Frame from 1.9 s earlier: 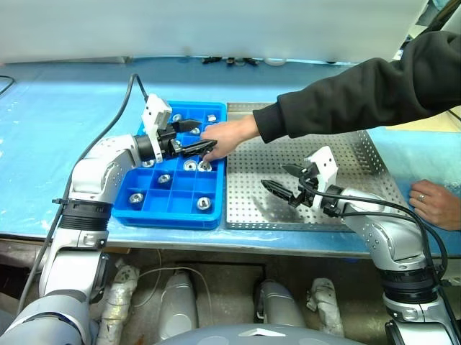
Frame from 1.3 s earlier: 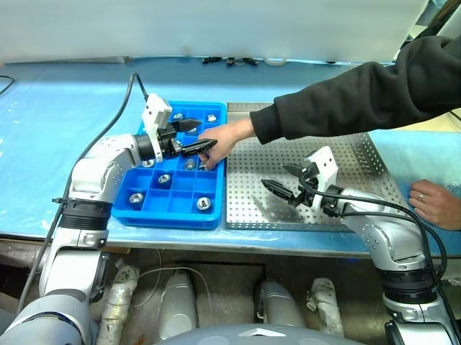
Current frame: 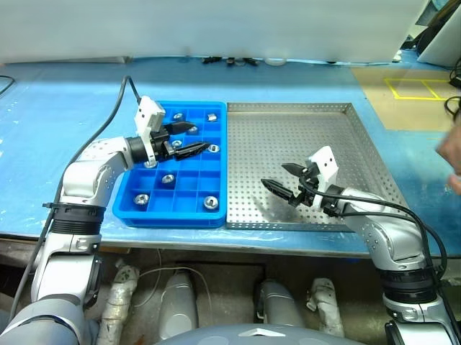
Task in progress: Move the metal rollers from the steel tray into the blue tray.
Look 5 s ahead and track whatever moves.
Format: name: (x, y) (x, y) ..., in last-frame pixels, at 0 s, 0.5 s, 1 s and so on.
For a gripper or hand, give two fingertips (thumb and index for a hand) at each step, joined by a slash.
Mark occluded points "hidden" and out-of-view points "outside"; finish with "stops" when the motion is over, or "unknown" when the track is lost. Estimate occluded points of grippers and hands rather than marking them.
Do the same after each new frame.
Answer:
metal roller: hidden hidden hidden hidden hidden (342, 190) (343, 188) (343, 185) (339, 185) (281, 144) (227, 143)
metal roller: hidden hidden hidden (277, 152) (280, 151) (276, 152) (271, 151) (269, 151) (268, 150) (271, 151) hidden
left gripper: (195, 125)/(210, 144) (197, 124)/(212, 144) (198, 123)/(214, 143) (200, 123)/(215, 142) (215, 117)/(230, 138) (262, 117)/(274, 142) (280, 121)/(290, 146) (274, 120)/(285, 145) (260, 121)/(271, 145) (211, 87)/(228, 108) (163, 122)/(183, 139)
right gripper: (261, 180)/(281, 165) (260, 179)/(281, 165) (260, 179)/(281, 165) (260, 179)/(280, 165) (270, 170)/(292, 157) (310, 171)/(337, 161) (331, 183)/(358, 177) (325, 184)/(351, 180) (327, 183)/(341, 179) (267, 145)/(282, 139) (214, 145)/(228, 136)
hand on the left: (452, 164)/(439, 151) outside outside (351, 172)/(334, 162) (437, 189)/(428, 180) outside outside outside outside outside outside
hand on the right: (457, 178)/(449, 180) (451, 190)/(440, 198) (403, 191)/(394, 202) (336, 181)/(333, 191) outside outside outside outside outside (459, 245)/(455, 253) outside

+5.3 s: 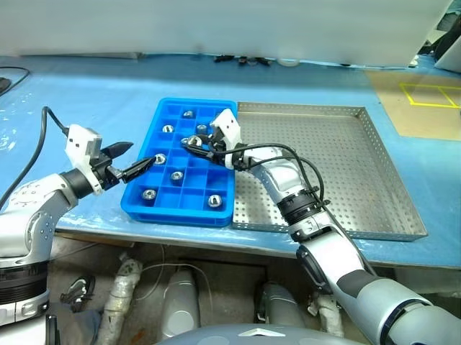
metal roller: (194, 142) (176, 150) (188, 139) (190, 142) (193, 152) (192, 160) (186, 161) (187, 160) (186, 161) (188, 160) (196, 159)
metal roller: hidden (283, 152) (282, 151) hidden hidden hidden (272, 151) (275, 151) (260, 145) (222, 148) (208, 174)
left gripper: (134, 144)/(156, 158) (134, 137)/(156, 152) (139, 136)/(161, 152) (159, 127)/(179, 144) (181, 117)/(199, 135) (213, 109)/(230, 128) (242, 114)/(257, 134) (240, 118)/(254, 139) (216, 113)/(232, 133) (181, 111)/(198, 129) (164, 129)/(183, 147)
right gripper: (181, 145)/(196, 135) (165, 155)/(178, 143) (176, 142)/(191, 132) (194, 134)/(211, 124) (217, 130)/(236, 118) (243, 128)/(264, 117) (257, 137)/(280, 131) (260, 143)/(278, 138) (246, 141)/(260, 136) (206, 149)/(219, 139) (192, 176)/(200, 162)

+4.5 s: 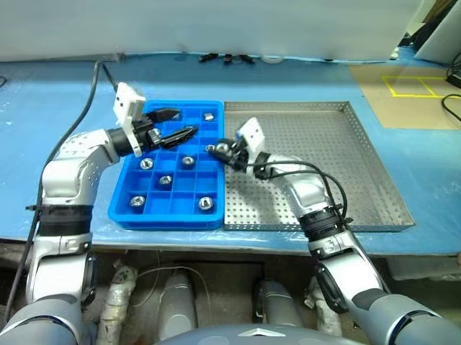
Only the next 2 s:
metal roller: (188, 160) (196, 159) (203, 157) stops
metal roller: (222, 148) (208, 174) (194, 201) stops
left gripper: (181, 111)/(198, 129) (164, 129)/(183, 147) (146, 147)/(169, 165) (165, 134)/(184, 151) (192, 123)/(210, 139)
right gripper: (206, 149)/(219, 139) (192, 176)/(200, 162) (178, 203)/(181, 185) (202, 179)/(211, 163) (254, 132)/(271, 124)

